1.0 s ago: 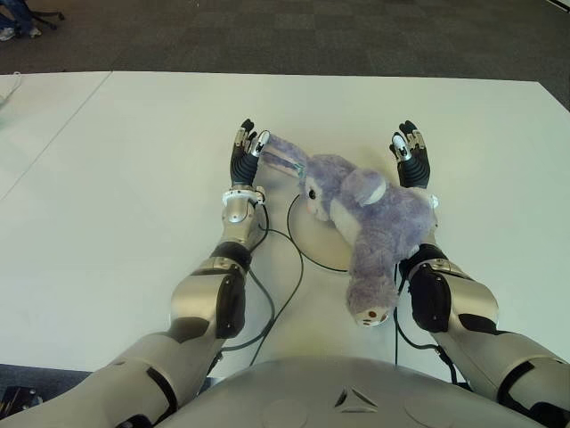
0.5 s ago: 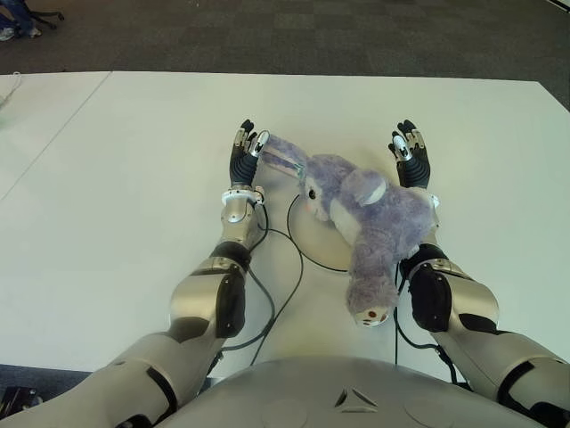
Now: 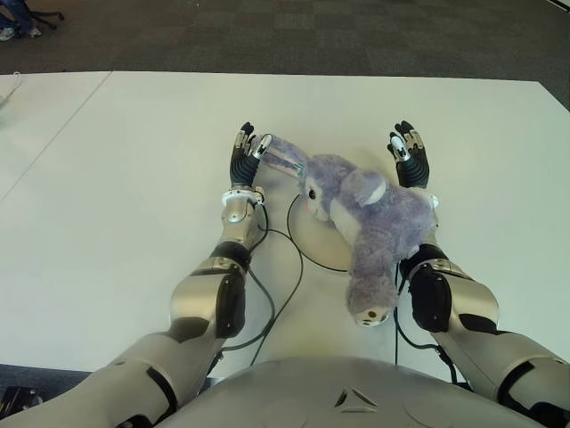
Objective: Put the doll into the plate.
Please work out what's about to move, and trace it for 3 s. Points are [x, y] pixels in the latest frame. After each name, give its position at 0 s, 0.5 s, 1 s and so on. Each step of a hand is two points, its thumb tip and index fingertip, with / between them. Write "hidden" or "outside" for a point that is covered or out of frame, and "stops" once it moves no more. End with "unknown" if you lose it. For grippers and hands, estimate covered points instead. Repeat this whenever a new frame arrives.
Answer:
right robot hand: [391, 134]/[396, 125] [388, 141]/[396, 128] [383, 146]/[397, 130] [383, 148]/[398, 131] [385, 147]/[398, 132] stops

